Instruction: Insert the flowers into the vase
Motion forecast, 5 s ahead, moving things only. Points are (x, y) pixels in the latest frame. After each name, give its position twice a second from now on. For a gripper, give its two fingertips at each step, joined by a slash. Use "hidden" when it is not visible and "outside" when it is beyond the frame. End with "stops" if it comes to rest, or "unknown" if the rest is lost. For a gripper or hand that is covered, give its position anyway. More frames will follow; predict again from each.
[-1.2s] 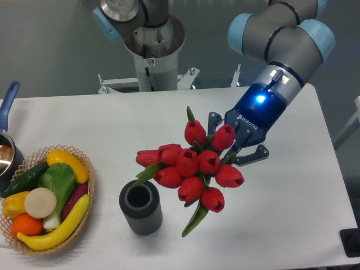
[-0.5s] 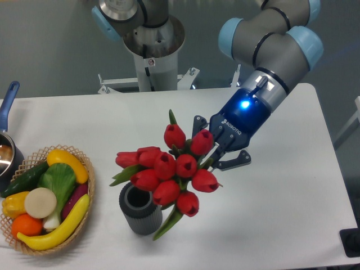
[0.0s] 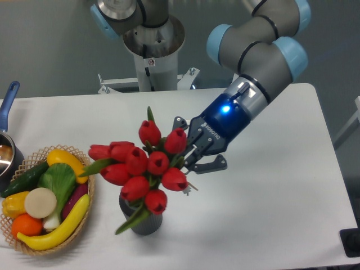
red tulip bouquet: (142, 168) (116, 164) (97, 166) (98, 173) (100, 181) (104, 188) (107, 196) (116, 199) (125, 199) (124, 195) (124, 195)
gripper: (168, 179)/(163, 174) (140, 176)/(136, 171) (123, 179)/(119, 174) (121, 182)/(117, 176) (122, 192)/(118, 186) (125, 197)/(121, 191) (127, 198)/(123, 192) (140, 203)/(130, 188) (156, 206)/(135, 176) (189, 187)/(163, 161) (252, 152)/(216, 136)

